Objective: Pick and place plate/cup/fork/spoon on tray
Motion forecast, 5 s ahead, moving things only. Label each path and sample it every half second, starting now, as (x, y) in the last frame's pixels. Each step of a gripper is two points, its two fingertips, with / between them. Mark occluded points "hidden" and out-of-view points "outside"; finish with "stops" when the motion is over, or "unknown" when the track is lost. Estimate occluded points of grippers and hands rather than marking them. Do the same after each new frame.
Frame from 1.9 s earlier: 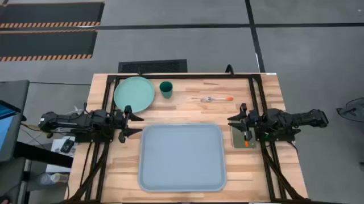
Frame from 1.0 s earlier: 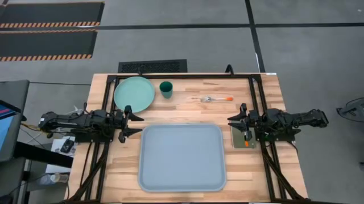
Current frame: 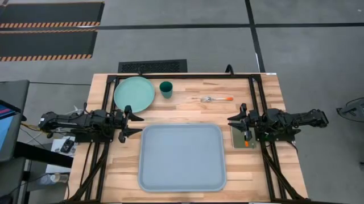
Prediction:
robot's left gripper: (144, 121)/(143, 130) (144, 121)/(143, 130) (144, 121)/(143, 130) (144, 121)/(143, 130) (144, 121)/(143, 130) (144, 117)/(143, 126) (139, 104)/(140, 107) stops
robot's right gripper: (228, 124)/(227, 119) (228, 124)/(227, 119) (228, 124)/(227, 119) (228, 124)/(227, 120) (228, 123)/(227, 120) (247, 108)/(243, 105) (226, 104)/(228, 100) (227, 109)/(231, 105) (217, 104)/(219, 98) (220, 103)/(222, 98) (221, 103)/(222, 101)

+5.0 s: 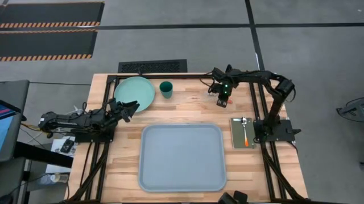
fork with orange handle: (219, 98) (218, 93) (201, 95) (186, 113) (178, 129) (179, 138) (180, 140) (180, 141) (179, 141) (177, 137) (178, 137)
robot's left gripper: (137, 102)/(140, 105) (138, 102)/(140, 105) (140, 104)/(139, 108) (140, 109)/(137, 116) (164, 116)/(161, 126) (178, 125)/(172, 134) (182, 131)/(174, 138) (183, 132)/(176, 140) (180, 131)/(173, 140) (181, 136)/(173, 144) (183, 140)/(175, 147)
robot's right gripper: (221, 103)/(222, 101) (219, 97)/(219, 97) (202, 103)/(202, 102) (183, 121)/(183, 120) (177, 137)/(176, 136) (180, 147)/(179, 146) (180, 147)/(179, 146) (180, 147)/(179, 146) (179, 148)/(179, 147) (177, 143)/(177, 142) (179, 144)/(178, 143)

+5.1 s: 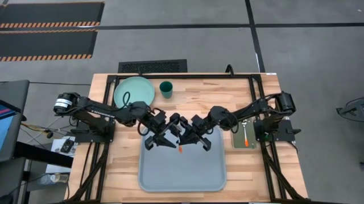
fork with orange handle: (179, 137) (178, 137) (177, 138) (177, 139) (172, 139) (166, 138) (166, 143) (169, 149) stops
robot's left gripper: (183, 140)/(176, 146) (181, 141)/(178, 144) (181, 141)/(181, 141) (180, 141)/(180, 141) (178, 133)/(178, 133) (168, 132)/(168, 132) (174, 144)/(174, 144) (174, 148)/(174, 148) (173, 148)/(173, 148) (172, 147)/(174, 148) (172, 145)/(175, 148)
robot's right gripper: (180, 144)/(179, 143) (180, 144)/(179, 143) (181, 145)/(180, 144) (181, 144)/(176, 139) (189, 152)/(186, 147) (203, 149)/(201, 143) (208, 152)/(206, 146) (209, 156)/(207, 150) stops

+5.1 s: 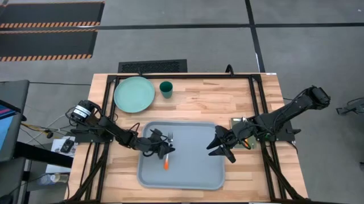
robot's left gripper: (173, 146)/(175, 149) (174, 145)/(176, 150) (172, 142)/(174, 149) (172, 143)/(174, 149) (160, 130)/(162, 136) (150, 125)/(154, 130) (149, 123)/(153, 128) (149, 122)/(153, 127) (149, 121)/(153, 127) (143, 120)/(148, 124) (143, 120)/(148, 124)
robot's right gripper: (209, 156)/(207, 150) (209, 156)/(207, 150) (209, 156)/(207, 150) (207, 153)/(206, 147) (186, 137)/(187, 132) (175, 136)/(176, 131) (171, 137)/(173, 132) (165, 141)/(166, 136) (168, 141)/(170, 135) (176, 139)/(178, 134) (173, 137)/(175, 131)

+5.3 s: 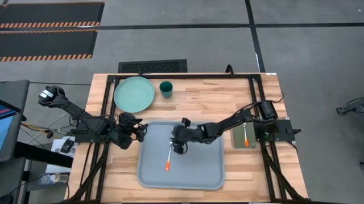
robot's left gripper: (143, 120)/(148, 124) (142, 124)/(146, 127) (141, 139)/(141, 139) (141, 139)/(142, 139) (142, 139)/(142, 139) (142, 138)/(142, 139) (142, 138)/(142, 138) (143, 138)/(143, 138) (145, 129)/(145, 129) (149, 114)/(152, 117) (148, 113)/(154, 117)
robot's right gripper: (170, 139)/(171, 134) (170, 144)/(170, 144) (170, 145)/(171, 144) (171, 144)/(171, 143) (169, 144)/(169, 143) (165, 144)/(165, 143) (174, 138)/(174, 138) (173, 131)/(173, 130) (176, 123)/(176, 123) (221, 121)/(223, 120) (241, 134)/(248, 131)

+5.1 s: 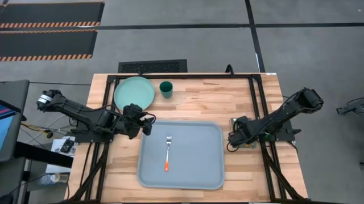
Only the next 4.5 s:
spoon with orange handle: (245, 131) (242, 131) (239, 131) (230, 130) (212, 129) (208, 119) (203, 110) (197, 103) (192, 101) (193, 99)
robot's left gripper: (148, 113)/(154, 117) (148, 113)/(154, 118) (148, 113)/(154, 117) (157, 113)/(162, 118) (172, 112)/(176, 115) (175, 110)/(178, 110) (175, 104)/(178, 101) stops
robot's right gripper: (241, 133)/(248, 131) (240, 134)/(246, 134) (240, 135)/(240, 135) (230, 132)/(230, 132) (208, 132)/(208, 132) (206, 119)/(206, 119) (203, 109)/(203, 109) (198, 103)/(198, 103) (194, 99)/(194, 99) (193, 99)/(193, 99)

